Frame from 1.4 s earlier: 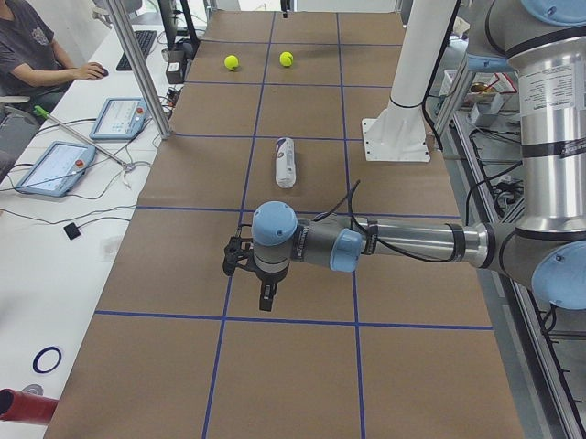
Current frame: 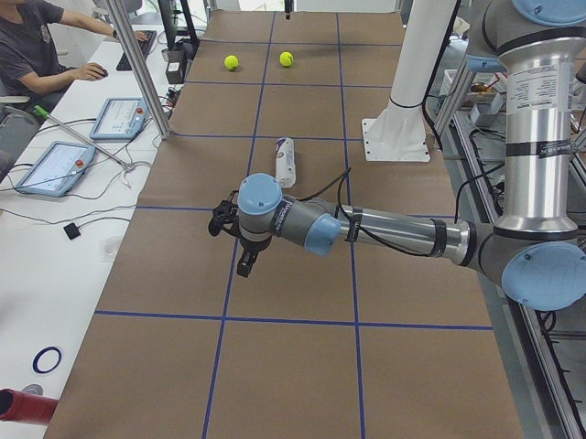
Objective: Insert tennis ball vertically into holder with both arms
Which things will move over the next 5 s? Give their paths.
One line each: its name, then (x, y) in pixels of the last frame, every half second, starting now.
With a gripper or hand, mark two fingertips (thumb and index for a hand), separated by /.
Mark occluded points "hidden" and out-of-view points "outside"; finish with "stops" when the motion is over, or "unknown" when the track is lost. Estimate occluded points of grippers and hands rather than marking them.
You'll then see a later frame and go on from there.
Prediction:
hand on the left: (99, 68)/(108, 72) (99, 68)/(108, 72) (99, 68)/(108, 72) (97, 69)/(106, 73) (86, 74)/(94, 78) (75, 80)/(82, 83) (66, 84)/(72, 88) stops
hand on the right: (141, 40)/(149, 37) (141, 40)/(149, 38) (140, 40)/(149, 38) (135, 43)/(143, 42) (112, 57)/(119, 57) (89, 70)/(95, 72) (69, 82)/(74, 85) stops
robot's left gripper: (247, 271)/(260, 243) (238, 247)/(256, 223) (231, 203)/(250, 183) (238, 167)/(260, 153) (248, 152)/(270, 140) (258, 138)/(280, 132) (266, 137)/(288, 134) (268, 138)/(289, 135) (270, 139)/(291, 137) (274, 142)/(295, 140) (275, 145)/(295, 144)

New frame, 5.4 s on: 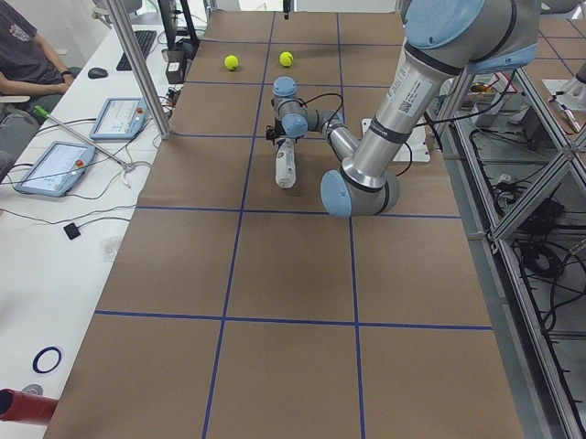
clear tennis ball can: (286, 162) (286, 162) (286, 162) (285, 161) (283, 158) (282, 142) (281, 130) (279, 121) (277, 113) (280, 109) (283, 106)
robot's left gripper: (275, 144)/(295, 143) (274, 146)/(294, 145) (274, 147)/(294, 146) (274, 146)/(293, 145) (275, 144)/(291, 143) (274, 121)/(291, 121) (271, 102)/(288, 101) (267, 96)/(284, 92) (263, 86)/(281, 81) (268, 84)/(285, 78) (270, 87)/(287, 80)

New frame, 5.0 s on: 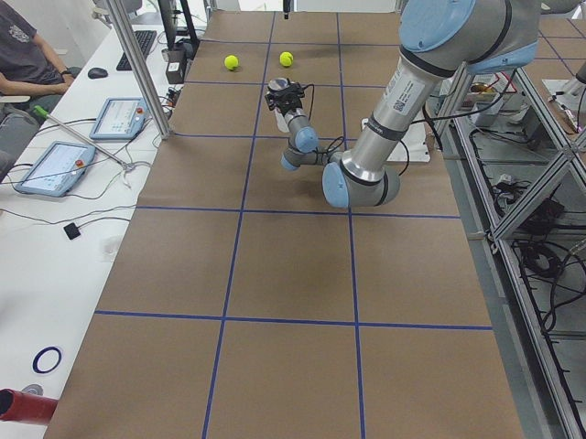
robot's left gripper: (270, 87)/(286, 81) (268, 91)/(285, 85) (269, 94)/(286, 87) (270, 96)/(288, 88) (270, 96)/(290, 88) stops

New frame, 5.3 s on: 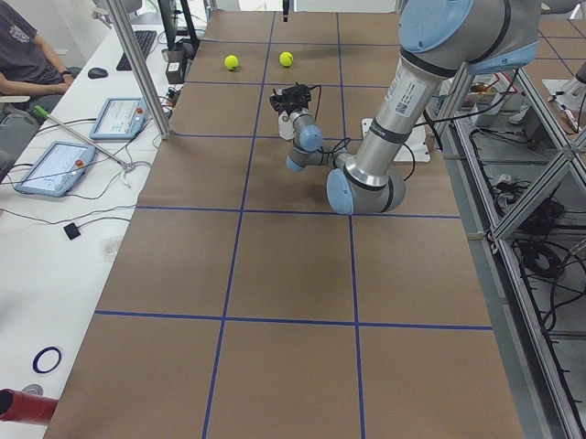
robot's right gripper: (286, 24)/(285, 18) (286, 24)/(286, 18) (286, 28)/(285, 22) (286, 29)/(285, 22) (287, 29)/(285, 22) (287, 30)/(286, 24) (286, 36)/(284, 29) (285, 49)/(285, 42) (288, 60)/(287, 52) stops

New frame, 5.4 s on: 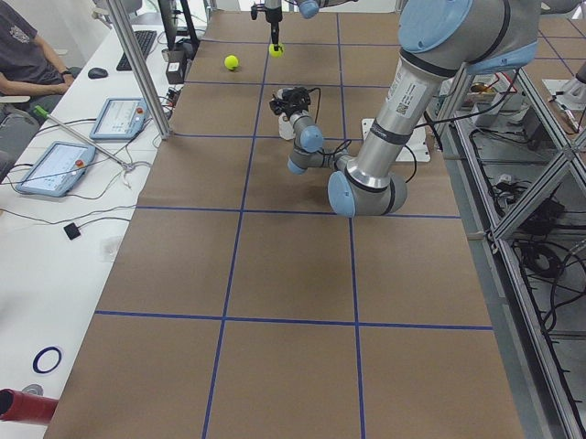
yellow tennis ball: (276, 49) (272, 53) (273, 60) (275, 69) (278, 78) (281, 92) (285, 111) (288, 130) stops
robot's right gripper: (277, 52)/(277, 46) (270, 53)/(273, 48) (274, 61)/(278, 57) (276, 74)/(281, 70) (277, 80)/(282, 76) (279, 83)/(285, 79) (279, 83)/(285, 78) (278, 82)/(286, 76) (277, 79)/(285, 73) (268, 66)/(276, 60) (265, 58)/(271, 51)

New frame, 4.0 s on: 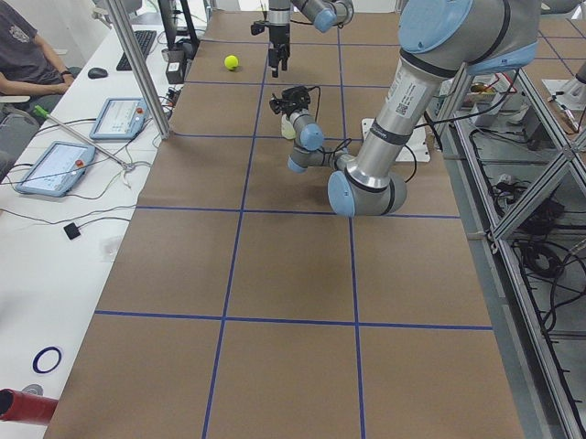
robot's right gripper: (276, 78)/(285, 72) (268, 65)/(275, 58) (264, 58)/(270, 51) (252, 51)/(255, 41) (240, 55)/(243, 44) (233, 61)/(236, 50) (232, 66)/(237, 56) (232, 68)/(236, 58) (232, 69)/(235, 61) (230, 67)/(233, 60) (229, 62)/(232, 54)

